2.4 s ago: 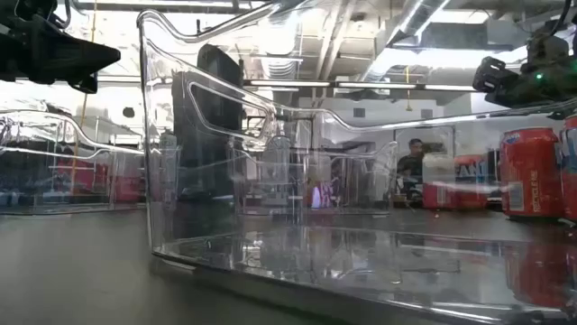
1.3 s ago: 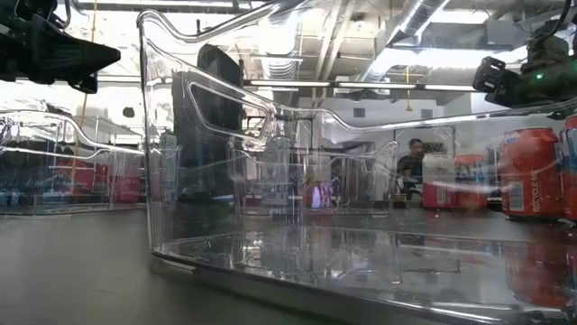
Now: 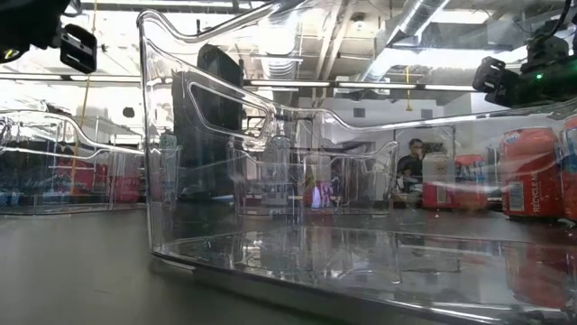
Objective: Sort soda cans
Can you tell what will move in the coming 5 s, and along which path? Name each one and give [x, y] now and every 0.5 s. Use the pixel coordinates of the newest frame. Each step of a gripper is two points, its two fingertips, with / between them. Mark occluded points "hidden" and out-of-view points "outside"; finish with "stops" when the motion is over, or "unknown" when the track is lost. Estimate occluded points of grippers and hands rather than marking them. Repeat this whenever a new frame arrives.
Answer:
robot's left gripper: outside outside [130, 21]/[132, 10] outside outside [193, 89]/[205, 88] [170, 116]/[189, 118] [155, 121]/[176, 123] [154, 133]/[179, 133] [156, 152]/[180, 153] [155, 151]/[175, 153]
robot's right gripper: [486, 98]/[488, 99] [486, 96]/[489, 98] [473, 89]/[475, 91] [474, 80]/[476, 82] [477, 83]/[479, 85] [477, 77]/[479, 79] [474, 75]/[477, 77] stops

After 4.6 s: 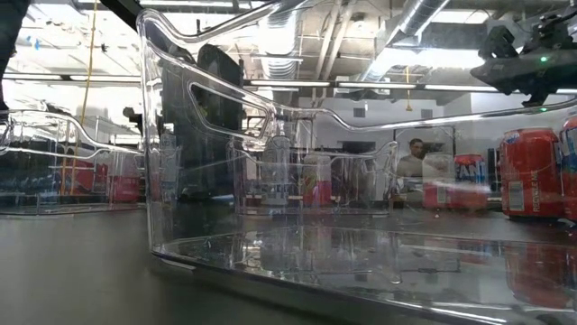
clear water bottle with blue label: [169, 164] [169, 164] [169, 164] [164, 128] [154, 70] [144, 74] [138, 117] [153, 130] [168, 142] [177, 150] [178, 152]
clear plastic bin: [72, 168] [72, 168] [72, 168] [72, 168] [72, 168] [72, 168] [72, 168] [80, 168] [88, 168] [94, 168] [97, 168]
robot's left gripper: [156, 152]/[180, 153] [155, 151]/[173, 153] [154, 150]/[171, 152] [155, 113]/[172, 112] [148, 62]/[165, 56] [139, 68]/[155, 61] [133, 103]/[149, 101] [149, 119]/[167, 118] [161, 136]/[179, 136] [168, 136]/[187, 136] [173, 136]/[194, 135]

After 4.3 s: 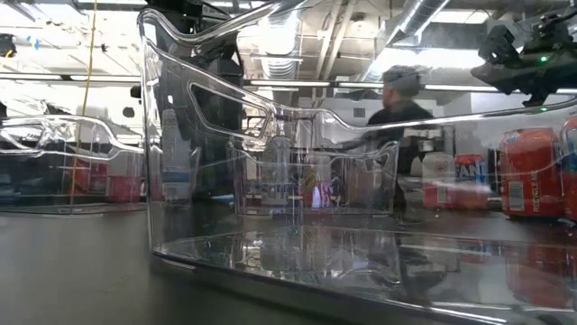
robot's left gripper: [166, 136]/[185, 136] [170, 136]/[190, 135] [173, 136]/[196, 135] [173, 136]/[196, 135] [177, 130]/[199, 130] [178, 129]/[199, 129] [178, 129]/[199, 129] [177, 129]/[200, 129] [182, 127]/[206, 127] [195, 123]/[218, 123] [237, 96]/[259, 85]

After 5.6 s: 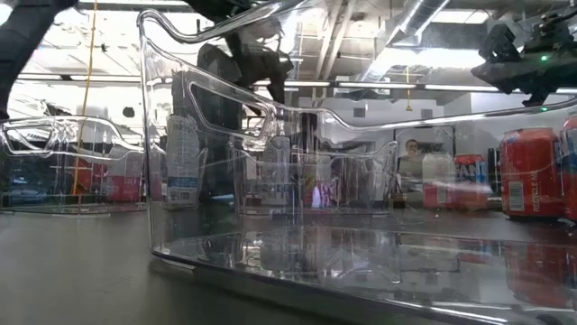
robot's left gripper: [261, 112]/[282, 107] [264, 136]/[284, 133] [268, 136]/[288, 133] [264, 136]/[285, 133] [268, 129]/[289, 124] [264, 132]/[285, 128] [268, 132]/[291, 125] [267, 132]/[291, 126] [267, 143]/[291, 140] [265, 149]/[289, 146] [268, 157]/[292, 154]

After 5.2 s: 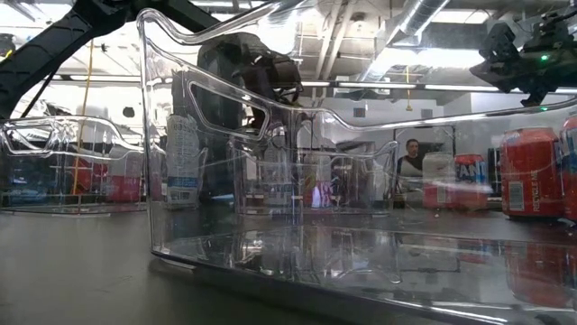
clear water bottle with blue label: [279, 166] [277, 165] [265, 123] [239, 71] [195, 32] [157, 39] [155, 86] [153, 134] [159, 148] [162, 150] [163, 151]
robot's left gripper: [268, 157]/[290, 155] [271, 157]/[286, 155] [266, 144]/[280, 142] [248, 61]/[260, 53] [177, 14]/[191, 4] [156, 35]/[171, 26] [147, 84]/[164, 83] [153, 121]/[172, 121] [159, 136]/[179, 136] [161, 136]/[184, 135] [162, 135]/[185, 134]

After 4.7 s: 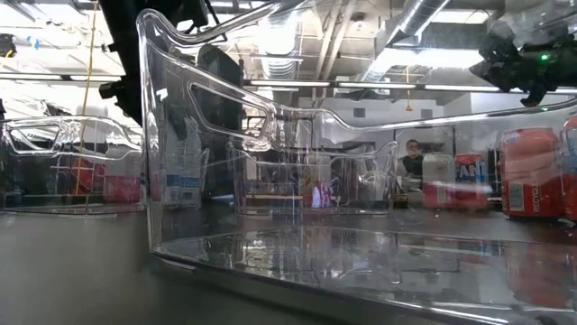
robot's left gripper: [161, 136]/[185, 135] [164, 132]/[190, 131] [161, 129]/[192, 127] [160, 114]/[191, 109] [165, 89]/[193, 77] [206, 47]/[226, 23] [243, 44]/[258, 22] outside outside [201, 31]/[192, 4] outside
robot's right gripper: [469, 68]/[472, 71] [469, 68]/[472, 71] [469, 68]/[472, 71] [469, 68]/[472, 70] [469, 68]/[472, 70] [461, 57]/[463, 60] [443, 34]/[443, 38] [429, 35]/[429, 39] [410, 48]/[410, 51] [397, 30]/[396, 34] [385, 45]/[384, 49]

